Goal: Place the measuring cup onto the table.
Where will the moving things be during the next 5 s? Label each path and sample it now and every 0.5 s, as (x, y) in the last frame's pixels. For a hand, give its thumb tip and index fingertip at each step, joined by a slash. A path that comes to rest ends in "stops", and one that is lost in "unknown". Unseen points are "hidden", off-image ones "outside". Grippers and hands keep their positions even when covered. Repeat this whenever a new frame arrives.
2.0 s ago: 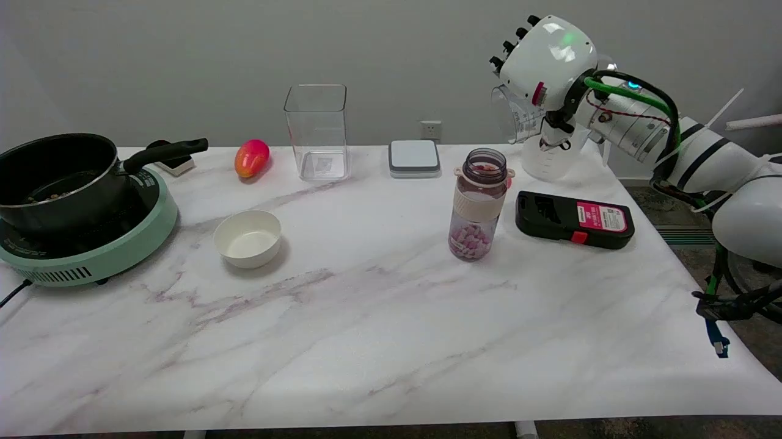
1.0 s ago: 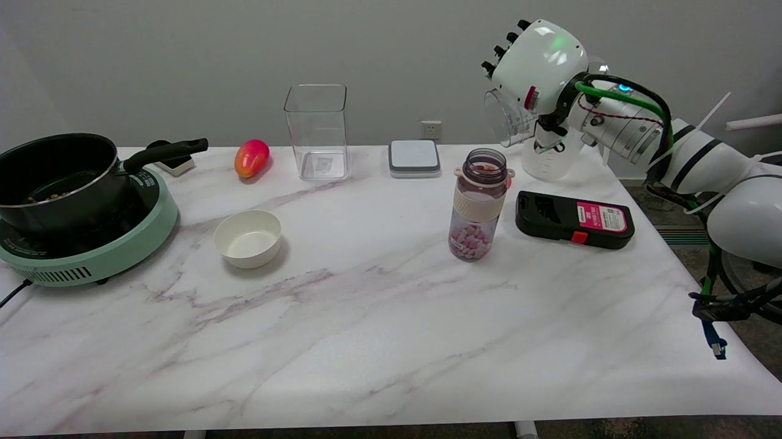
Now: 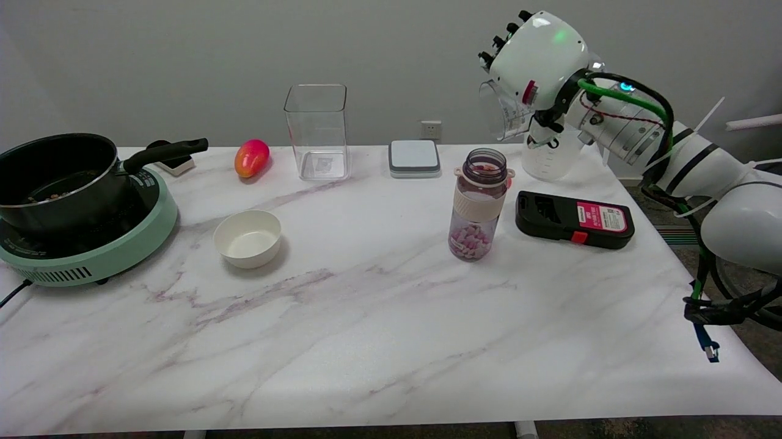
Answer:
clear plastic measuring cup: (541, 95) (562, 59) (574, 58) (574, 113) (568, 168) (538, 219) (502, 252) (468, 261) (439, 259) (418, 262) (408, 260)
white five-fingered robot hand: (529, 141)/(492, 76) (534, 107)/(532, 31) (534, 103)/(561, 23) (528, 142)/(572, 71) (519, 185)/(575, 123) (495, 232)/(539, 177) (467, 260)/(499, 206) (439, 275)/(461, 219) (411, 277)/(430, 219) (392, 284)/(408, 223) (381, 283)/(394, 221)

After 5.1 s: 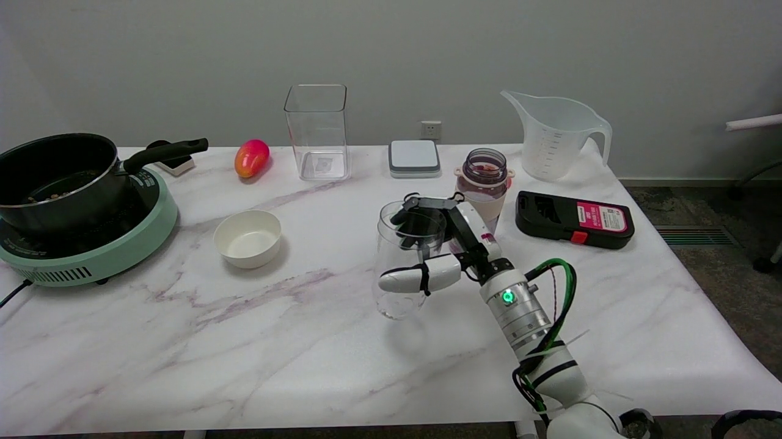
clear plastic measuring cup: (406, 259) (395, 250) (395, 241) (396, 241) (395, 249) (393, 253) (391, 257) (391, 262) (394, 266) (398, 271) (401, 274)
white five-fingered robot hand: (379, 282)/(391, 220) (367, 273)/(380, 212) (363, 269)/(384, 205) (361, 275)/(386, 207) (357, 288)/(384, 216) (355, 290)/(381, 219) (353, 292)/(379, 222) (354, 295)/(379, 226) (358, 299)/(383, 230) (363, 303)/(388, 235) (367, 305)/(391, 237)

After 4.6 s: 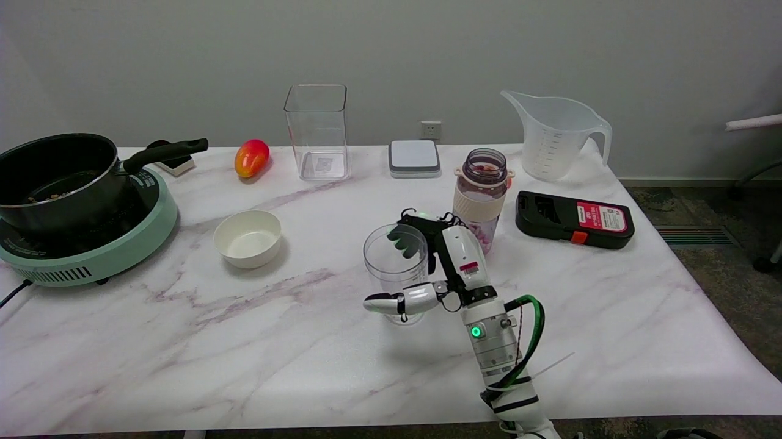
clear plastic measuring cup: (398, 272) (402, 274) (405, 276) (411, 276) (417, 274) stops
white five-fingered robot hand: (364, 304)/(389, 235) (368, 305)/(392, 237) (373, 306)/(395, 237) (380, 306)/(398, 227) (390, 302)/(405, 213) (397, 299)/(414, 206) (405, 296)/(423, 198) (412, 297)/(431, 194) (418, 305)/(438, 195) (425, 313)/(444, 196) (437, 325)/(459, 191)

